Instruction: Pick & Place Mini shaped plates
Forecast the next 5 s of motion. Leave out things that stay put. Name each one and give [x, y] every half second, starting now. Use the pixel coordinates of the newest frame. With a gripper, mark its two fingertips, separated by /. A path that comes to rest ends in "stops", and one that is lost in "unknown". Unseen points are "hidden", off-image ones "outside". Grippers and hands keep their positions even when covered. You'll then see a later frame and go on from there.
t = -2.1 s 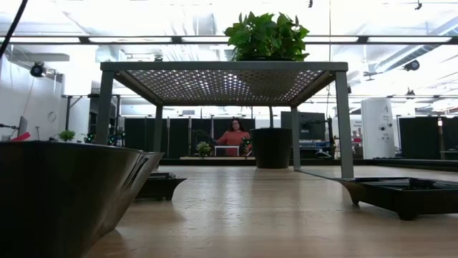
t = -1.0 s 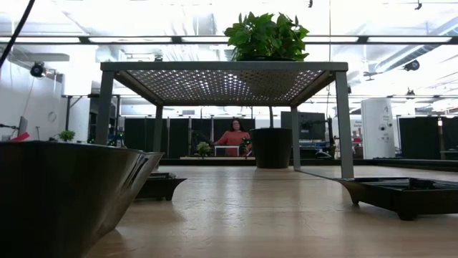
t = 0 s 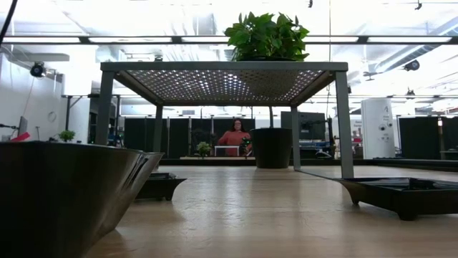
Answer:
black teardrop-shaped mini dish: hidden hidden [274, 22] [252, 27] [254, 42] [257, 48] [260, 54] [261, 56] stops
robot's right gripper: outside outside [282, 27]/[281, 27] [253, 21]/[253, 21] [257, 42]/[257, 42] [265, 56]/[265, 56] [268, 59]/[267, 59] [273, 48]/[267, 47] [278, 31]/[273, 32] [288, 61]/[283, 60] [281, 57]/[277, 57]

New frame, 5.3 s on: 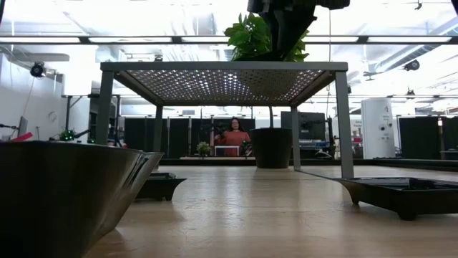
black teardrop-shaped mini dish: [260, 59] [260, 59] [260, 59] [260, 59] [260, 59] [260, 59] [260, 54] [262, 47] [259, 48] [258, 52] [262, 58]
robot's right gripper: [277, 62]/[274, 61] [280, 70]/[277, 69] [275, 61]/[275, 61] [276, 63]/[272, 62] [276, 71]/[272, 70] [274, 70]/[274, 70] [284, 65]/[284, 65] [281, 42]/[281, 42] [267, 40]/[267, 40] [269, 45]/[269, 45] [269, 52]/[270, 53]

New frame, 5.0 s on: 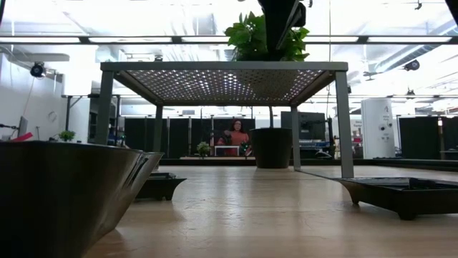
black square footed mini plate: [406, 197] [406, 197] [406, 197] [406, 197] [406, 197] [406, 197] [406, 197] [402, 197] [394, 198] [396, 199] [400, 203]
robot's right gripper: [269, 52]/[270, 53] [271, 34]/[273, 40] outside/[282, 3] outside outside outside outside outside/[456, 184] [444, 172]/[435, 176] [430, 185]/[424, 188] [416, 190]/[413, 194]

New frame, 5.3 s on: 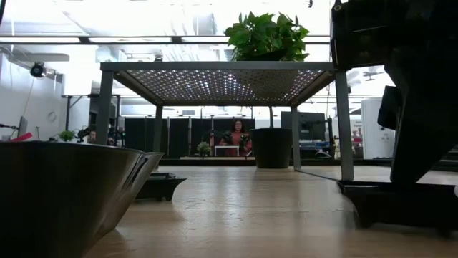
black square footed mini plate: [403, 205] [374, 194] [344, 183] [324, 188] [303, 193] [291, 196] [291, 196] [291, 196] [292, 195] [292, 169] [291, 105]
glossy black flared mini dish: [61, 197] [61, 197] [61, 197] [61, 197] [61, 197] [61, 197] [61, 197] [61, 197] [57, 198] [52, 199] [52, 199]
robot's left gripper: outside outside outside outside outside [246, 71]/[235, 51] [272, 124]/[267, 125] [273, 150]/[269, 160] [266, 171]/[262, 179] [269, 169]/[269, 170] [269, 81]/[269, 81]
robot's right gripper: [399, 183]/[399, 183] [371, 162]/[371, 163] [333, 142]/[333, 142] [301, 134]/[301, 134] [301, 134]/[301, 134] [337, 156]/[337, 156] [369, 173]/[369, 173] [370, 173]/[369, 173] [369, 173]/[369, 173] [369, 170]/[369, 170] [361, 33]/[361, 34]

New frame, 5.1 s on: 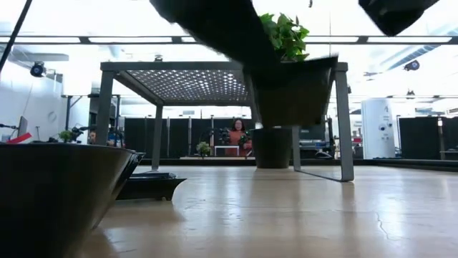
black square footed mini plate: [291, 92] [281, 20] [245, 6] [223, 26] [200, 47] [196, 67] [192, 75] stops
robot's left gripper: [268, 65]/[268, 65] outside outside outside [194, 29]/[194, 29] [188, 62]/[188, 62] [187, 79]/[187, 79] [187, 77]/[187, 77] [188, 68]/[188, 69] [188, 46]/[190, 43] [184, 30]/[185, 18]
robot's right gripper: [374, 6]/[374, 7] outside outside [391, 12]/[391, 12] [399, 25]/[399, 25] stops

